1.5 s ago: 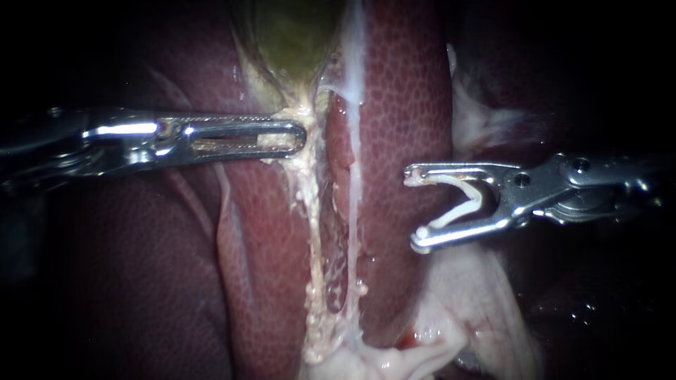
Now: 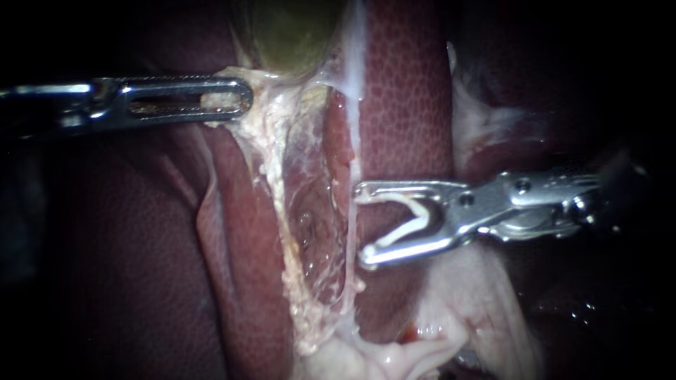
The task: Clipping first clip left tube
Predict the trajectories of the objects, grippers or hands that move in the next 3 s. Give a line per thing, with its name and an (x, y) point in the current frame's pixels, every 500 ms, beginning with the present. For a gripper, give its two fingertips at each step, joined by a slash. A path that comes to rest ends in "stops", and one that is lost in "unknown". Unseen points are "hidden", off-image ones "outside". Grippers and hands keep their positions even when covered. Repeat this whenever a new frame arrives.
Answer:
white surgical clip: (396, 220) (333, 232) (312, 244) (297, 266) (281, 283) (272, 285) (266, 286)
right gripper: (356, 191)/(361, 261) (300, 206)/(299, 270) (283, 219)/(279, 281) (268, 242)/(266, 304) (247, 262)/(252, 322) (237, 271)/(242, 312) (231, 282)/(233, 298)

